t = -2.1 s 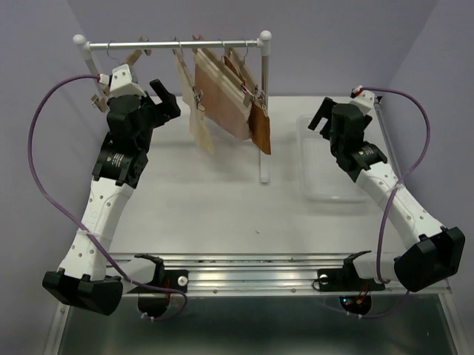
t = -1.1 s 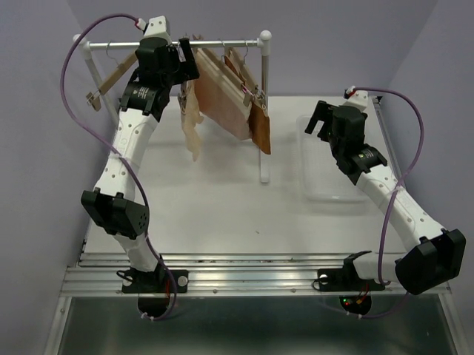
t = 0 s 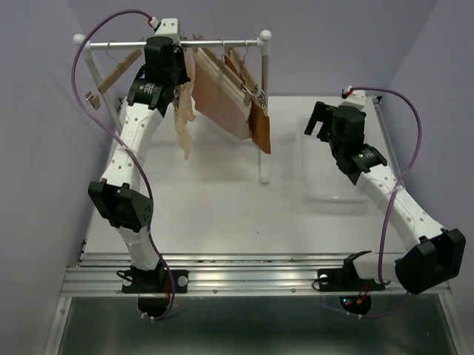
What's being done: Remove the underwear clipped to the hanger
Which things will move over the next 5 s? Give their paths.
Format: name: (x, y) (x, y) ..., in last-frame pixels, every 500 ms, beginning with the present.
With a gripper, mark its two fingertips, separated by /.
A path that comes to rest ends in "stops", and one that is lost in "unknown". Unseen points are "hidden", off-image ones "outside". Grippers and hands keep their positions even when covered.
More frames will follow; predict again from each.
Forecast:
beige underwear: (184, 106) (183, 105) (180, 115) (193, 154) (215, 202) (225, 211) (224, 213) (224, 213) (221, 217) (216, 228) (216, 229)
wooden clip hanger: (179, 69) (176, 68) (174, 84) (196, 128) (221, 176) (232, 187) (231, 191) (230, 192) (229, 192) (228, 192) (228, 188)
robot's left gripper: (180, 69)/(183, 68) (177, 69)/(180, 69) (175, 82)/(178, 82) (189, 119)/(193, 119) (223, 184)/(225, 185) (234, 188)/(236, 190) (233, 191)/(235, 194) (233, 191)/(235, 194) (233, 191)/(234, 194) (232, 192)/(234, 194) (231, 187)/(233, 189)
robot's right gripper: (311, 119)/(338, 125) (306, 121)/(333, 125) (304, 120)/(330, 124) (290, 136)/(314, 125) (276, 166)/(277, 140) (274, 186)/(266, 161) (268, 188)/(260, 163) (264, 189)/(256, 168) (262, 181)/(260, 174) (261, 177)/(260, 175) (258, 173)/(261, 147)

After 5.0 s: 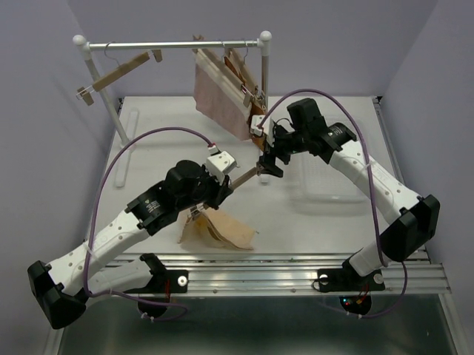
beige underwear: (216, 229) (225, 227) (234, 225) (237, 231) (240, 229) (244, 227) (247, 226) (248, 226) (251, 224) (258, 219) (258, 218)
wooden clip hanger: (228, 188) (235, 169) (235, 166) (235, 170) (239, 167) (245, 165) (250, 164) (254, 162) (260, 156) (261, 152) (259, 148)
robot's left gripper: (231, 187)/(233, 189) (237, 167)/(239, 169) (236, 166)/(239, 167) (237, 170)/(238, 171) (242, 168)/(244, 168) (247, 167)/(248, 168) (243, 170)/(257, 176) (234, 171)/(250, 177) (228, 172)/(242, 177) (231, 178)/(244, 183) (232, 179)/(244, 184)
robot's right gripper: (258, 173)/(261, 147) (262, 152)/(280, 135) (250, 155)/(261, 147) (245, 157)/(247, 150) (247, 153)/(246, 148) (245, 151)/(245, 150) (251, 150)/(251, 149) (255, 148)/(255, 147) (261, 143)/(262, 143) (261, 136)/(262, 136) (259, 134)/(259, 133)

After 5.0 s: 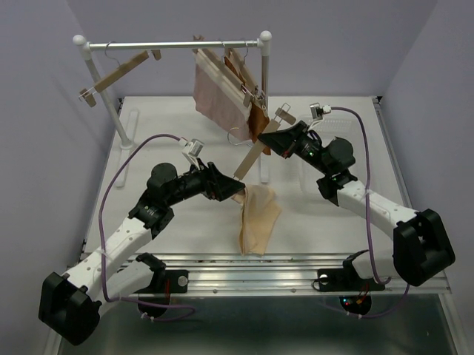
beige underwear: (258, 218) (260, 217) (256, 224) (256, 224) (256, 224) (256, 224) (256, 224) (256, 224) (256, 224) (264, 209) (283, 173)
wooden clip hanger: (259, 148) (260, 147) (259, 146) (259, 146) (259, 148) (259, 149) (252, 150) (217, 146) (186, 162) (178, 162) (177, 158)
pink underwear: (221, 98) (221, 98) (221, 98) (221, 98) (221, 98) (221, 98) (217, 95) (201, 75) (192, 104) (193, 108) (196, 103)
wooden clip hanger: (223, 69) (223, 69) (223, 69) (223, 69) (223, 69) (223, 69) (220, 67) (206, 57) (193, 70) stops
robot's left gripper: (232, 179)/(244, 184) (236, 180)/(239, 182) (237, 181)/(237, 181) (232, 171)/(246, 176) (242, 161)/(254, 169) (254, 167)/(255, 168) (247, 165)/(247, 165) (215, 166)/(216, 166) (185, 180)/(187, 179) (182, 180)/(183, 180) (181, 176)/(182, 175)
robot's right gripper: (259, 134)/(259, 133) (260, 130)/(260, 130) (259, 130)/(260, 130) (259, 131)/(260, 130) (258, 132)/(259, 132) (258, 133)/(258, 132) (260, 136)/(262, 133) (248, 159)/(262, 152) (245, 205)/(264, 191) (251, 215)/(260, 207) (284, 169)/(284, 169)

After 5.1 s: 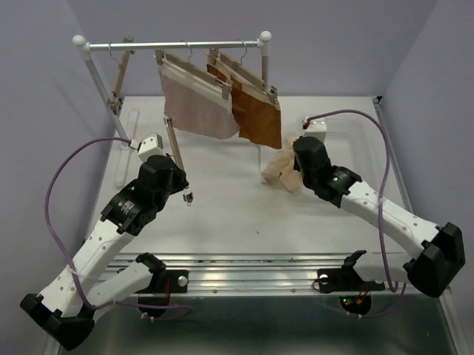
beige underwear: (287, 166) (324, 154) (327, 169) stops
wooden clip hanger: (176, 157) (173, 134) (162, 99) (151, 74) (141, 53) (137, 49) (140, 52) (144, 59) (147, 68) stops
robot's left gripper: (181, 173)/(183, 173) (181, 155)/(183, 155) (167, 117)/(169, 116) (157, 81)/(159, 80) (146, 70)/(148, 70) (142, 70)/(144, 69) (144, 74)/(146, 74) (142, 75)/(152, 73) (126, 70)/(156, 63) (148, 70)/(177, 63) (176, 73)/(204, 64)
robot's right gripper: (301, 152)/(301, 152) (350, 134)/(358, 137) (329, 131)/(357, 138) (328, 128)/(356, 135) (327, 129)/(355, 135) (326, 131)/(353, 137) (325, 131)/(353, 137) (323, 131)/(350, 137) stops

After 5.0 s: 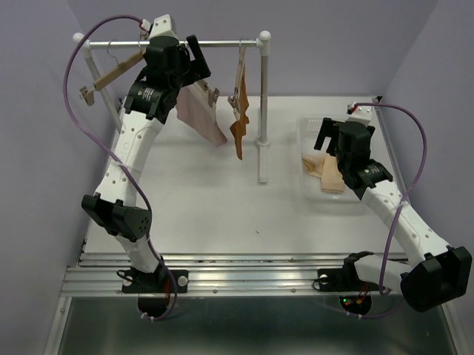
pink underwear: (198, 103) (196, 101) (192, 93) (190, 91) (193, 95) (193, 111) (207, 165) (218, 194) (225, 206) stops
wooden clip hanger: (190, 70) (188, 70) (186, 68) (185, 65) (187, 70) (188, 89) (205, 147) (218, 177) (231, 190) stops
robot's left gripper: (177, 72)/(204, 63) (179, 79)/(205, 71) (189, 76)/(190, 76) (188, 76)/(192, 76) (187, 73)/(191, 73) (188, 95)/(192, 95) (205, 156)/(208, 157) (215, 188)/(217, 190) (230, 198)/(232, 200) stops
robot's right gripper: (322, 134)/(350, 139) (324, 135)/(351, 140) (324, 135)/(352, 140) (324, 135)/(351, 140) (323, 134)/(351, 139) (319, 136)/(347, 139) (281, 165)/(299, 149) (267, 179)/(269, 152) (276, 182)/(268, 154) (276, 187)/(266, 161) (275, 188)/(265, 162)

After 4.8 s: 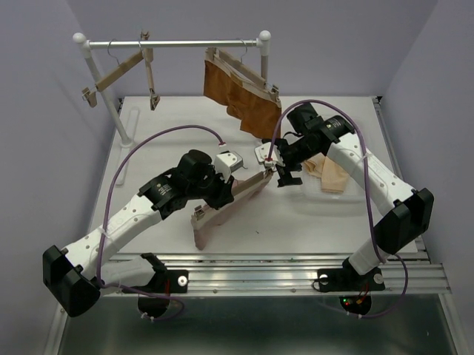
beige underwear: (329, 169) (329, 169) (329, 169) (329, 169) (330, 169) (335, 166) (338, 164) stops
pink underwear: (226, 208) (226, 208) (226, 208) (218, 216) (217, 219) (221, 217) (228, 215) (234, 214) (237, 214) (239, 214) (242, 211)
wooden clip hanger: (233, 192) (233, 191) (233, 191) (232, 191) (233, 186) (237, 175) (250, 164) (255, 165) (261, 160) (267, 159) (271, 155)
robot's left gripper: (231, 197)/(234, 199) (231, 196)/(233, 198) (231, 196)/(233, 198) (229, 197)/(232, 199) (231, 192)/(233, 194) (235, 182)/(237, 183) (250, 176)/(252, 178) (253, 176)/(255, 177) (253, 170)/(262, 176) (237, 167)/(253, 176) (228, 174)/(244, 182)
robot's right gripper: (276, 188)/(265, 162) (273, 187)/(264, 165) (271, 185)/(264, 167) (266, 175)/(266, 175) (266, 179)/(265, 153) (263, 163)/(281, 144) (255, 167)/(265, 158) (254, 157)/(255, 152) (256, 151)/(256, 150) (265, 151)/(265, 150) (268, 147)/(268, 146)

